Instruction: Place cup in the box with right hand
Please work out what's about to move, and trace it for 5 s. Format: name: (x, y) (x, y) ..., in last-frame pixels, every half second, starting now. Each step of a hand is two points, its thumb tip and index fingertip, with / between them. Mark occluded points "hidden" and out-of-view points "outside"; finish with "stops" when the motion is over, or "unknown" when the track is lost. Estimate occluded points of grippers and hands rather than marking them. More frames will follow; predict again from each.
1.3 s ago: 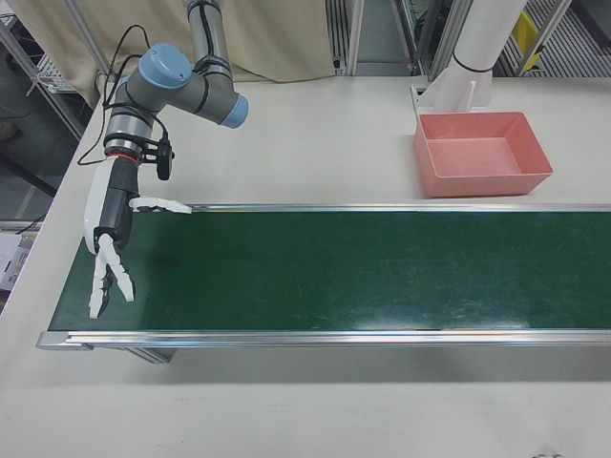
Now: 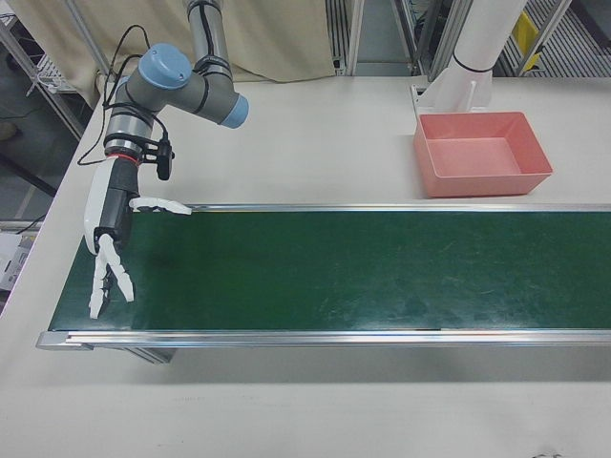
blue plastic cup: hidden hidden hidden hidden hidden hidden hidden (585, 260) (554, 260) (505, 260) (460, 260)
robot hand: (191, 211)/(131, 301) (198, 213)/(139, 306) (205, 215)/(148, 311) (211, 218)/(156, 316) (217, 229)/(160, 316) (218, 236)/(163, 315) (219, 234)/(165, 314) (221, 230)/(168, 313) (228, 229)/(178, 314) (237, 228)/(191, 315) (240, 228)/(193, 316)

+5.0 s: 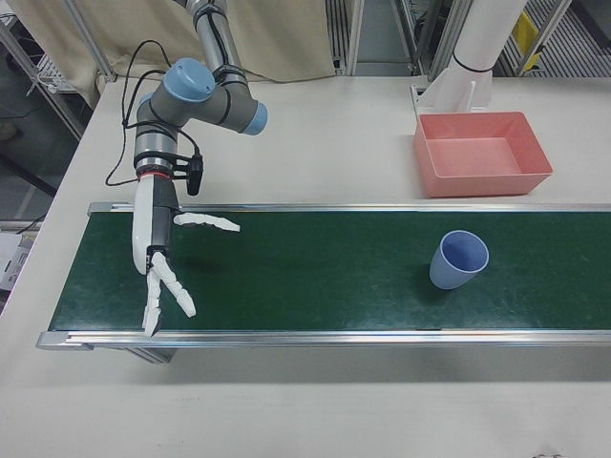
blue plastic cup: (458, 260) (408, 260) (358, 260) (307, 260) (261, 260) (250, 255) (298, 217) (378, 163) (466, 132) (494, 120) (493, 116)
robot hand: (240, 228)/(193, 316) (250, 229)/(208, 316) (260, 229)/(223, 316) (270, 230)/(238, 316) (274, 230)/(244, 315) (272, 236)/(260, 299) (314, 197)/(323, 259) (388, 135)/(415, 208) (471, 111)/(505, 164) (499, 101)/(534, 147) (500, 98)/(534, 142)

